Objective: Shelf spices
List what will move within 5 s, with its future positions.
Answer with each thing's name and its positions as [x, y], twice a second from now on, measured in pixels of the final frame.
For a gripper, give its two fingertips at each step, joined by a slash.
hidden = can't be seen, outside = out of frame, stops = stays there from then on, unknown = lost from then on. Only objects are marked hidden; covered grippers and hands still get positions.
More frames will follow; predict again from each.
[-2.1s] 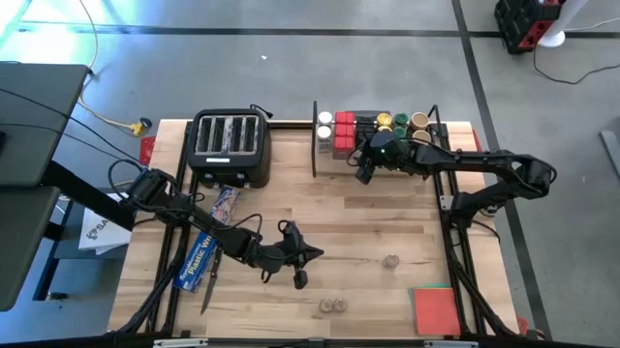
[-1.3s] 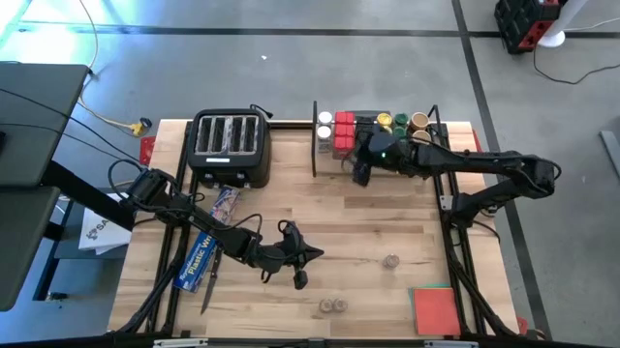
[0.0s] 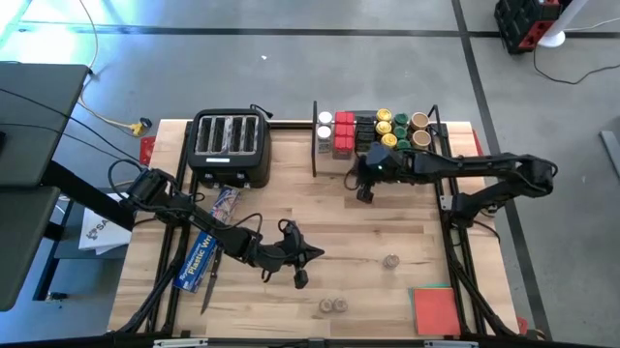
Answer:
small glass spice shaker: [390, 262] [390, 262] [390, 262] hidden hidden hidden hidden hidden hidden hidden [371, 163]
robot's right gripper: [350, 173]/[350, 172] [373, 230]/[373, 230] [397, 273]/[395, 269] [397, 275]/[394, 264] [392, 273]/[389, 254] [390, 267]/[388, 256] [370, 210]/[371, 200] [370, 174]/[372, 165] [367, 167]/[371, 155] [364, 161]/[368, 148] [352, 220]/[352, 205]

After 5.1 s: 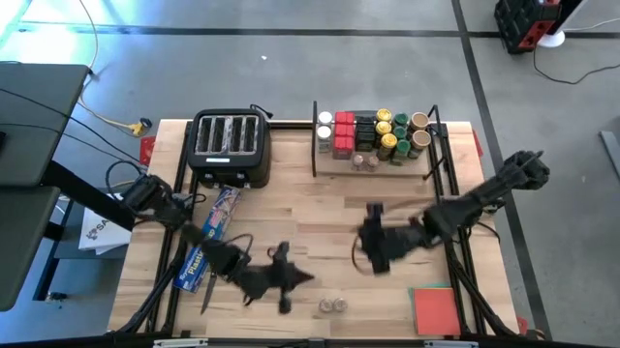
small glass spice shaker: [326, 305] [326, 305] [326, 305] [326, 305] [336, 322] stops
robot's left gripper: [316, 274]/[316, 274] [307, 305]/[307, 310] [314, 293]/[308, 314] [323, 295]/[317, 315] [329, 302]/[322, 321] [330, 288]/[326, 308] [315, 271]/[316, 291] [311, 269]/[313, 289] stops
robot's right gripper: [352, 242]/[351, 227] [349, 306]/[344, 291] [366, 304]/[364, 288] [367, 302]/[367, 287] [368, 302]/[367, 287] [355, 311]/[351, 295] [353, 317]/[341, 301] [344, 313]/[329, 297] [342, 312]/[331, 301] [337, 304]/[330, 296] [336, 257]/[332, 249]

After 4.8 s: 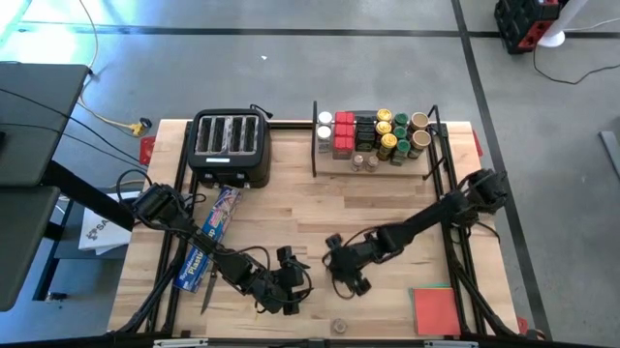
robot's left gripper: [310, 268]/[313, 288] [310, 268]/[313, 288] [310, 268]/[313, 288] [310, 268]/[313, 288] [310, 268]/[313, 288] [310, 268]/[314, 288] [310, 262]/[315, 282] [311, 257]/[317, 276] [306, 266]/[313, 284] [303, 267]/[311, 285] [304, 259]/[313, 277]
robot's right gripper: [334, 279]/[329, 271] [338, 236]/[335, 228] [331, 188]/[331, 180] [324, 167]/[326, 159] [321, 164]/[324, 154] [321, 169]/[324, 155] [348, 286]/[340, 271] [350, 338]/[337, 321] [339, 337]/[326, 318] [340, 337]/[331, 324] [322, 289]/[318, 279]

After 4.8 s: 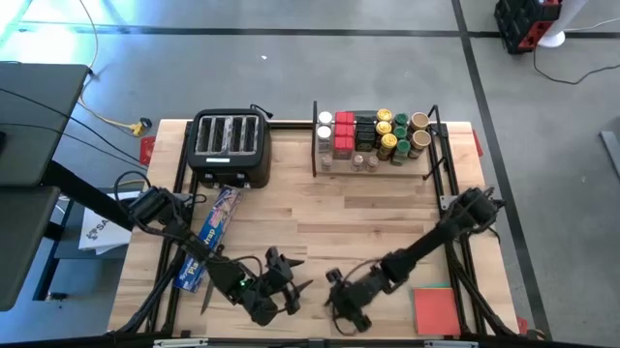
robot's left gripper: [304, 262]/[312, 280] [304, 261]/[313, 278] [305, 256]/[314, 273] [307, 256]/[317, 273] [307, 256]/[317, 273] [308, 256]/[317, 273] [308, 256]/[317, 273] [309, 256]/[318, 273] [338, 246]/[339, 262] [269, 191]/[269, 200] [244, 179]/[244, 187]
robot's right gripper: [331, 320]/[325, 310] [326, 263]/[324, 252] [335, 192]/[338, 183] [334, 166]/[339, 158] [334, 165]/[340, 156] [332, 165]/[339, 153] [333, 160]/[342, 148] [350, 201]/[354, 185] [393, 242]/[391, 224] [401, 237]/[399, 220] [408, 235]/[403, 220]

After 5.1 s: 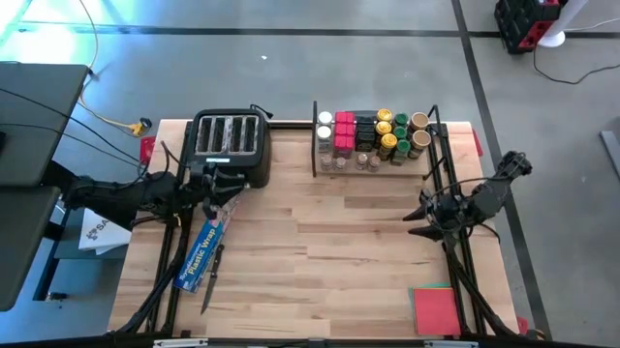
robot's left gripper: [244, 180]/[244, 188] [245, 181]/[246, 189] [247, 183]/[248, 192] [247, 188]/[247, 198] [246, 198]/[246, 200] stops
robot's right gripper: [408, 232]/[403, 221] [399, 214]/[397, 207] [396, 213]/[394, 206] [395, 207]/[394, 200] [390, 203]/[390, 201] [392, 211]/[392, 211] stops

